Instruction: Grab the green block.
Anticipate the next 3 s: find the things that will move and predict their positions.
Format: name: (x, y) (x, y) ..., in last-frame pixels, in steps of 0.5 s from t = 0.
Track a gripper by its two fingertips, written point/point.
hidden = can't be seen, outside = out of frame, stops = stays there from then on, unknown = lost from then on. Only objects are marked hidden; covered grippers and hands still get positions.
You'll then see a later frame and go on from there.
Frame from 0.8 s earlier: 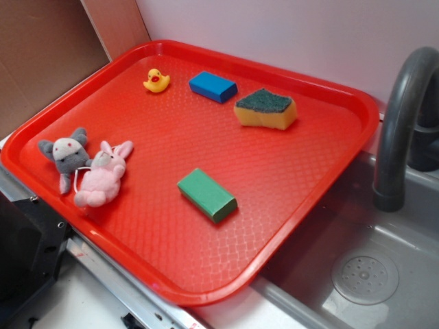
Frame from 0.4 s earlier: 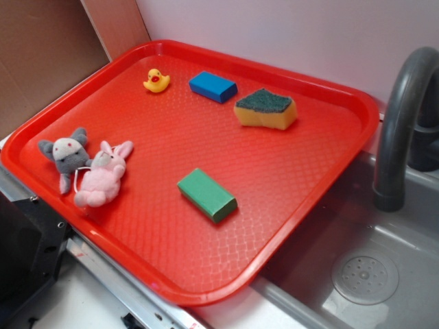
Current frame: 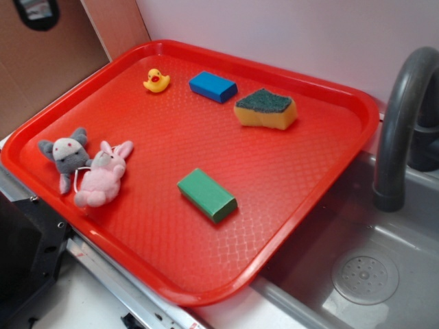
green block: (207, 195) (207, 195) (207, 195) (207, 195) (208, 195) (206, 193) (193, 154)
robot's right gripper: outside/(58, 16) (181, 36)/(157, 81) (220, 133)/(167, 164) (218, 175)/(165, 205) (237, 183)/(190, 217) (232, 188)/(200, 212) (207, 141)/(184, 174)

